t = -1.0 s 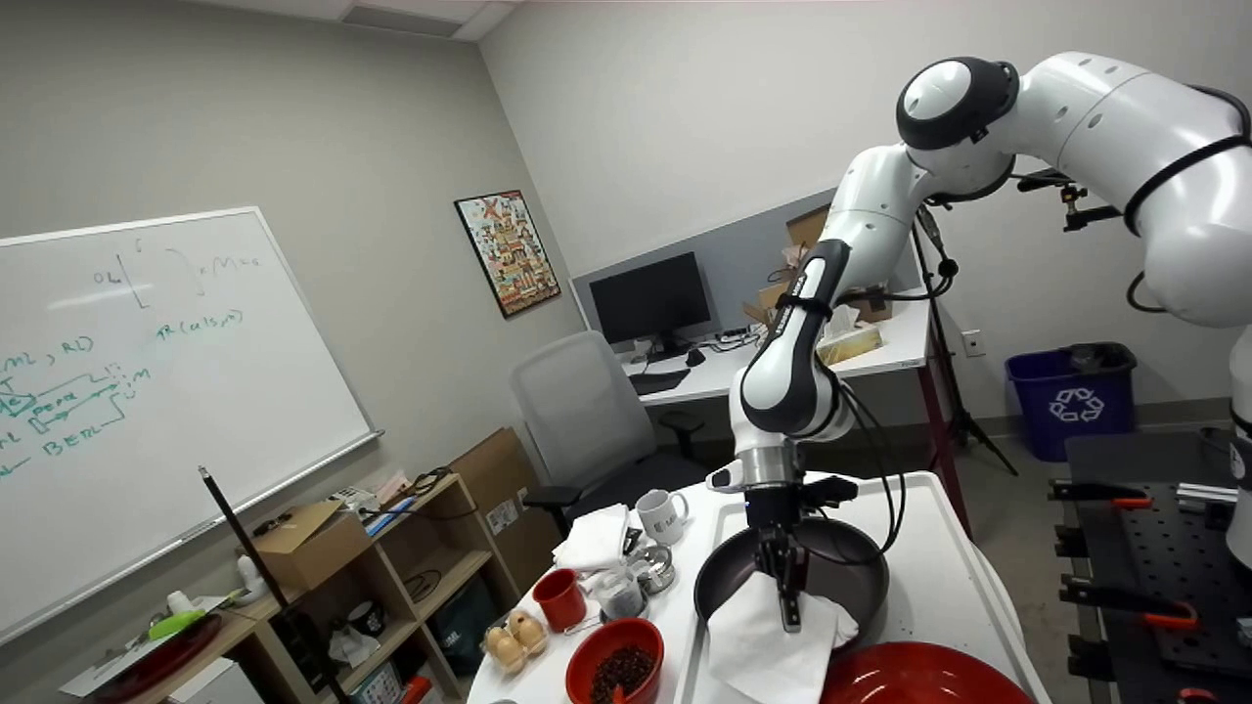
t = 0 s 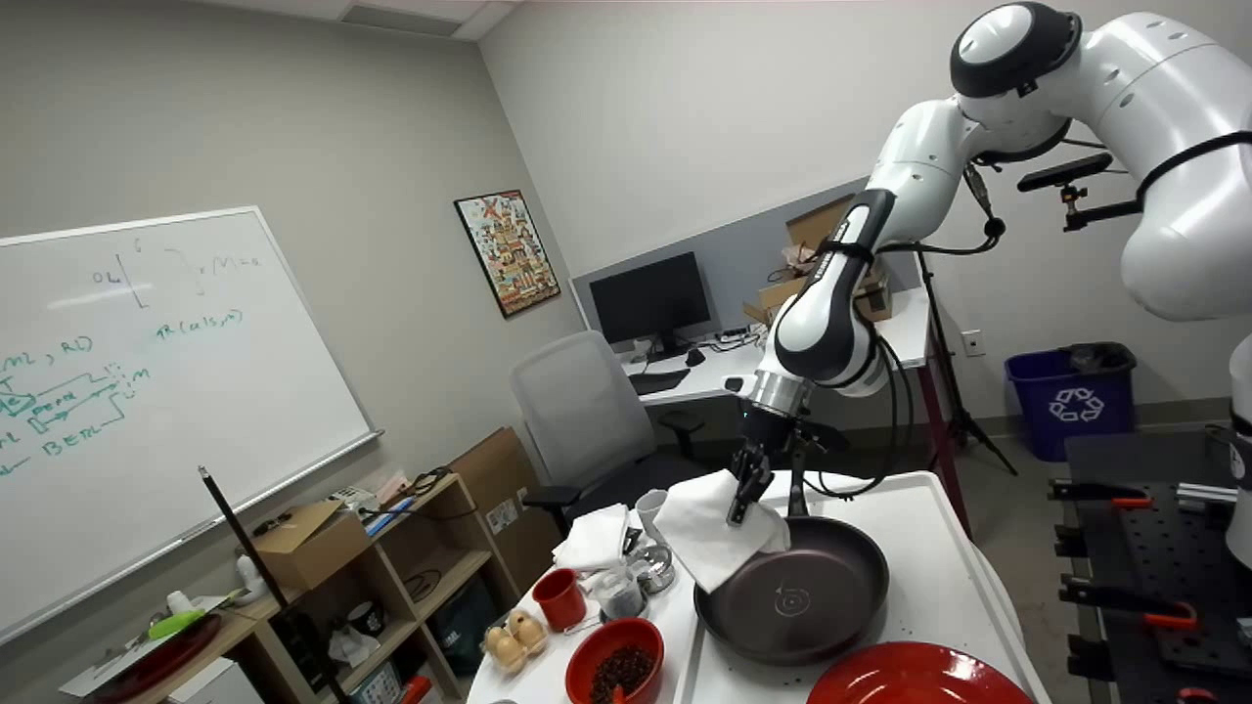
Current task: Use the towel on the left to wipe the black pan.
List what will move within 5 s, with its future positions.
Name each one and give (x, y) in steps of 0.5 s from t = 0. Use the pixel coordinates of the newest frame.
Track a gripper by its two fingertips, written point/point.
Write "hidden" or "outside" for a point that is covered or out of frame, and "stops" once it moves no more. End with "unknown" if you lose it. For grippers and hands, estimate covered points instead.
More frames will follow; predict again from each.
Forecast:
white towel: (718, 528) (750, 477) (789, 435) (843, 427) (862, 469) (876, 492) (878, 498) (878, 502) (873, 497) stops
gripper: (729, 520)/(731, 524) (751, 466)/(751, 470) (789, 429)/(787, 433) (851, 414)/(849, 419) (863, 457)/(861, 462) (875, 483)/(872, 487) (883, 487)/(879, 492) (884, 486)/(876, 498) (860, 463)/(843, 489) (825, 450)/(811, 478) (803, 464)/(795, 495)

